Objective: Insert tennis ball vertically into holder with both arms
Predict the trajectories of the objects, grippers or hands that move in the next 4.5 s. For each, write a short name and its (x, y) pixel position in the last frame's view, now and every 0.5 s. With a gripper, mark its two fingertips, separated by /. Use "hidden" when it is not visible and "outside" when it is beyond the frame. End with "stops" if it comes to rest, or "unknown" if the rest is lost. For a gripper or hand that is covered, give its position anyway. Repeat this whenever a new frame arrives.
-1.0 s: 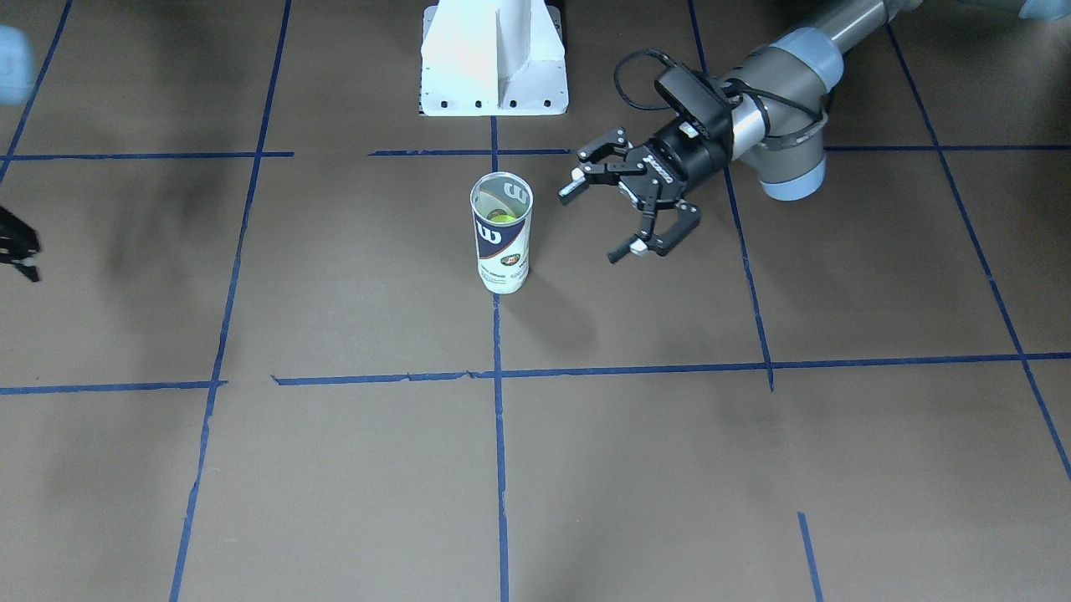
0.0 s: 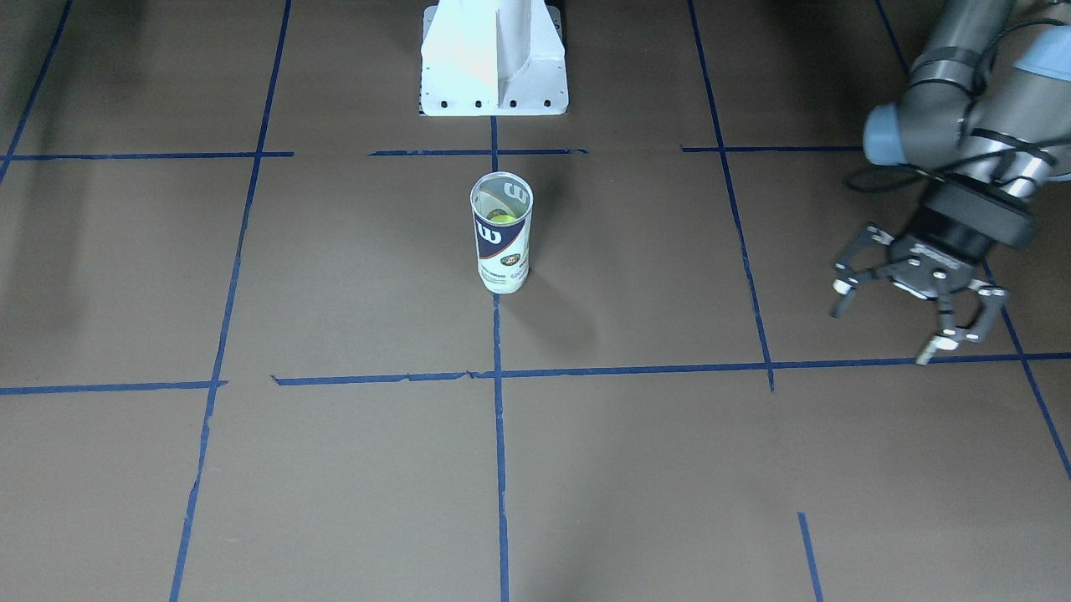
robot's left gripper: (913, 364)/(835, 320) (1060, 354)/(979, 327) outside/(1058, 277) outside outside outside outside outside stops

